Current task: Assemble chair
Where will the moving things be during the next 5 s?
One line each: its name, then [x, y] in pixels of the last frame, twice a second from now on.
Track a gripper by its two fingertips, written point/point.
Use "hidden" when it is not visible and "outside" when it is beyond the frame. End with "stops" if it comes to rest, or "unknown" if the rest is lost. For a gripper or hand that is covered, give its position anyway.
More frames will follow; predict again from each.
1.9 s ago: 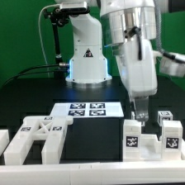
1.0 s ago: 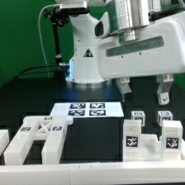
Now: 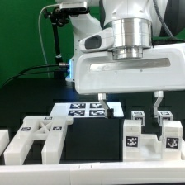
white chair seat: [152, 142] [152, 142] [152, 142] [152, 142] [150, 142] [141, 140] [120, 137] [111, 125] [110, 106] [108, 105] [107, 113]
gripper: [113, 118]/[149, 117] [104, 130]/[138, 131] [113, 150]/[147, 152] [120, 152]/[138, 153] [123, 152]/[124, 152] [123, 152]/[124, 152] [95, 143]/[97, 143] [87, 131]/[89, 131] [87, 103]/[89, 103] [84, 104]/[85, 104] [79, 114]/[80, 114]

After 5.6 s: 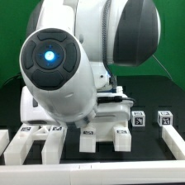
white chair seat: [105, 123] [106, 126] [108, 130] [108, 130] [112, 130] stops
gripper: [81, 123]/[83, 123] [81, 126]/[83, 126] [84, 129]/[85, 129] [82, 129]/[86, 129] [69, 129]/[98, 129] [68, 129]/[98, 129] [68, 129]/[98, 129] [66, 132]/[97, 131] [51, 126]/[85, 124] [31, 115]/[64, 114] [30, 119]/[62, 119]

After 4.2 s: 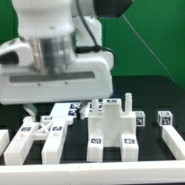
white chair backrest: [39, 138] [39, 138] [39, 138] [39, 138] [38, 138] [37, 138] [36, 137] [36, 115] [51, 93] [76, 82] [98, 75]
gripper: [40, 120]/[74, 118] [31, 115]/[64, 114] [34, 124]/[65, 125] [38, 134]/[68, 136] [38, 139]/[68, 141] [46, 140]/[59, 141] [46, 140]/[59, 141] [45, 116]/[59, 116] [64, 84]/[79, 83] [75, 84]/[90, 84] [115, 73]/[130, 73]

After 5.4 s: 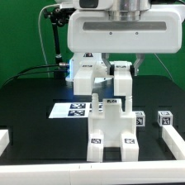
white chair seat: [112, 130] [113, 130] [112, 130] [110, 130] [108, 131] [105, 132] stops
white chair backrest: [103, 77] [109, 84] [112, 92] [110, 99] [108, 104] [105, 107] stops
gripper: [115, 75]/[130, 75] [123, 82]/[137, 83] [122, 90]/[136, 91] [120, 99]/[134, 99] [116, 103]/[130, 103] [104, 102]/[134, 103] [103, 99]/[136, 100] [105, 85]/[139, 86] [119, 83]/[151, 84] [135, 80]/[166, 80] [147, 86]/[176, 88]

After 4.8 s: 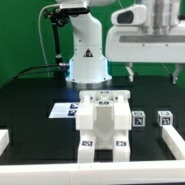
white cube nut: [165, 118] [165, 118] [165, 118] [165, 118] [165, 118] [165, 118] [166, 117] [166, 117] [164, 104] [155, 74] [141, 68]
gripper: [137, 81]/[168, 82] [150, 91]/[179, 93] [148, 97]/[175, 101] [152, 106]/[177, 111] [154, 113]/[180, 119] [159, 116]/[175, 119] [161, 116]/[172, 118] [161, 116]/[172, 118] [156, 95]/[168, 96] [143, 63]/[156, 63] [133, 69]/[146, 69]

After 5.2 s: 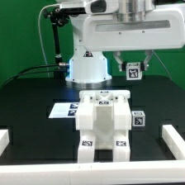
white cube nut: [134, 71] [132, 72] [125, 76] [123, 84] [122, 87] [122, 90] [121, 92] [120, 92] [118, 92] stops
gripper: [125, 71]/[139, 70] [125, 71]/[138, 71] [117, 74]/[132, 74] [115, 83]/[130, 83] [116, 88]/[130, 88] [114, 91]/[129, 91] [111, 91]/[132, 91] [105, 91]/[138, 91] [105, 90]/[138, 90] stops

